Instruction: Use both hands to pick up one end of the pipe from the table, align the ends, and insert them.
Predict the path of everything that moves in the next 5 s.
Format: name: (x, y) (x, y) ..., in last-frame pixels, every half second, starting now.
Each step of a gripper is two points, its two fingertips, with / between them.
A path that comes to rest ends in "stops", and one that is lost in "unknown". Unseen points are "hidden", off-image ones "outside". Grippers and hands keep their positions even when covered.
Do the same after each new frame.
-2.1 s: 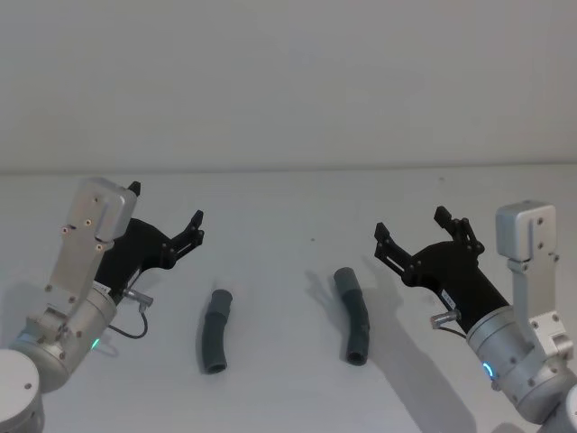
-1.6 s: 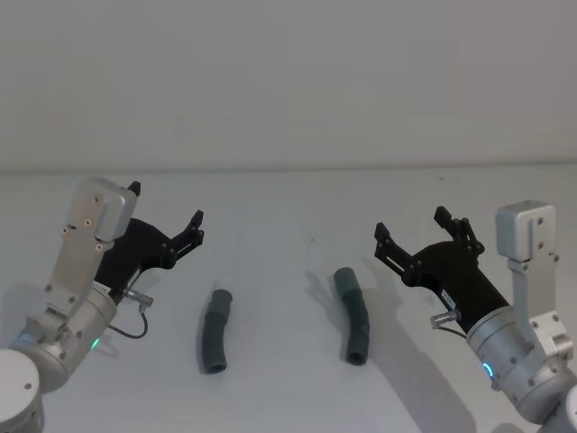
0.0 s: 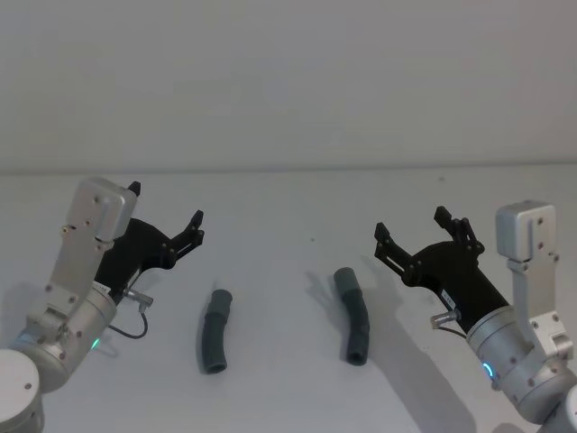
robot's left gripper: (140, 185)/(199, 214) (140, 185)/(199, 214) (140, 185)/(199, 214) (140, 185)/(199, 214) (149, 184)/(206, 211) (163, 198)/(217, 220) (186, 230)/(240, 249) (191, 243)/(245, 265) (192, 268)/(246, 290) (198, 294)/(252, 313) (196, 298)/(250, 319)

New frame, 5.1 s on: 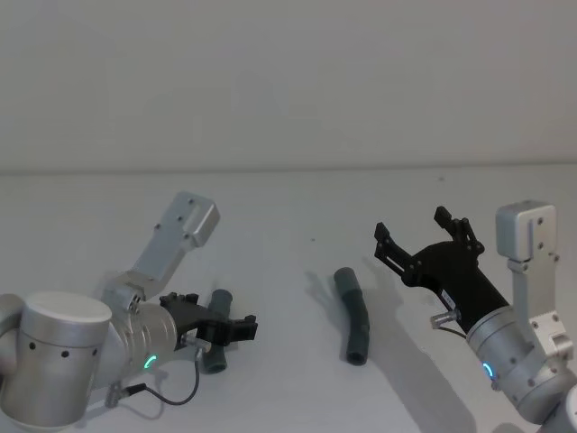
gray pipe with white connector: (215, 328) (215, 328) (215, 328) (217, 329) (221, 330) (222, 332) (221, 334) (219, 334) (219, 334) (217, 323) (215, 305)
robot's left gripper: (196, 298)/(250, 320) (199, 304)/(251, 328) (199, 310)/(252, 334) (206, 314)/(244, 332) (209, 316)/(242, 331) (212, 318)/(240, 330) (215, 319)/(237, 329) (216, 320)/(235, 328) (217, 320)/(234, 328) (217, 317)/(234, 326) (213, 292)/(230, 301)

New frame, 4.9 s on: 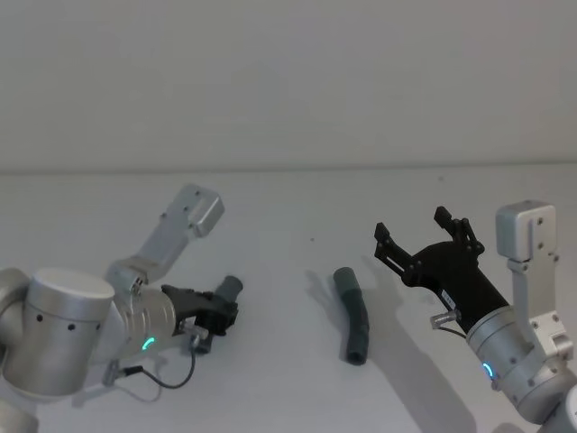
gray pipe with white connector: (215, 312) (216, 279) (216, 250) (223, 238) (224, 234) (220, 238) (219, 230) (213, 237) (203, 242) (198, 243) (196, 243)
robot's left gripper: (213, 298)/(231, 306) (214, 265)/(231, 275) (216, 237)/(231, 250) (227, 217)/(239, 233) (229, 229)/(236, 248) (227, 224)/(231, 245) (226, 212)/(229, 235) (223, 224)/(224, 247) (209, 228)/(210, 252) (204, 229)/(205, 253) (203, 229)/(204, 253)

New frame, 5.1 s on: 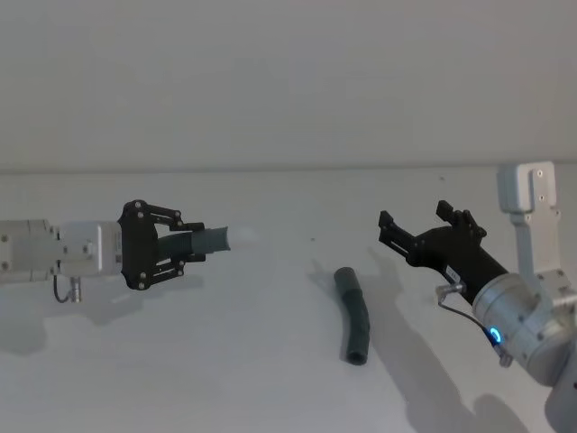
robot's right gripper: (383, 215)/(439, 202) (367, 217)/(421, 205) (333, 247)/(384, 232) (320, 275)/(370, 256) (322, 294)/(370, 271) (326, 309)/(374, 285) (327, 312)/(376, 290) (328, 317)/(377, 295) (329, 319)/(372, 298) (339, 314)/(361, 303) (346, 312)/(355, 307)

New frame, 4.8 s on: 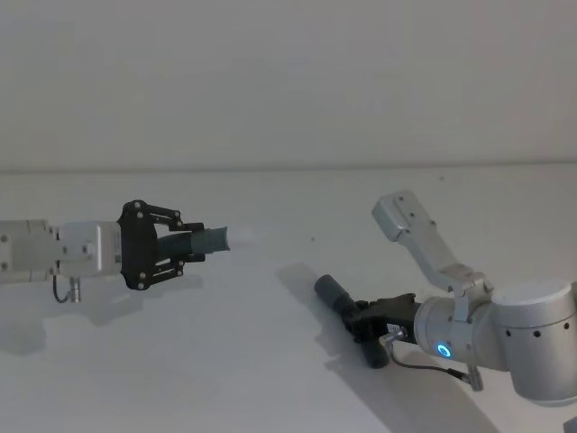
gray corrugated pipe: (354, 319) (352, 317) (353, 284) (355, 248) (351, 235) (350, 232) (351, 238) (351, 243) (344, 237) (335, 228) (326, 227)
robot's right gripper: (345, 312)/(356, 307) (345, 308)/(354, 303) (345, 278)/(354, 273) (346, 246)/(353, 238) (345, 232)/(351, 220) (348, 239)/(350, 225) (350, 256)/(348, 243) (351, 254)/(348, 241) (345, 237)/(343, 224) (333, 233)/(331, 220) (324, 232)/(322, 219)

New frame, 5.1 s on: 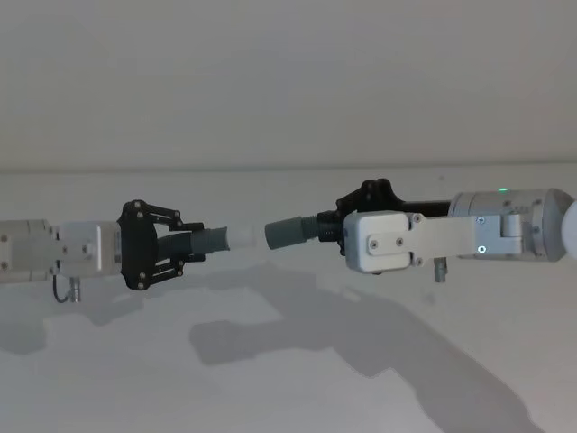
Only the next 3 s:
gray corrugated pipe: (325, 227) (314, 226) (311, 228) (307, 230) (303, 229) (302, 233) (302, 237)
robot's right gripper: (322, 234)/(321, 220) (312, 234)/(311, 221) (306, 236)/(305, 222) (304, 239)/(303, 225) (298, 237)/(298, 224) (297, 237)/(296, 223) (295, 254)/(292, 206)

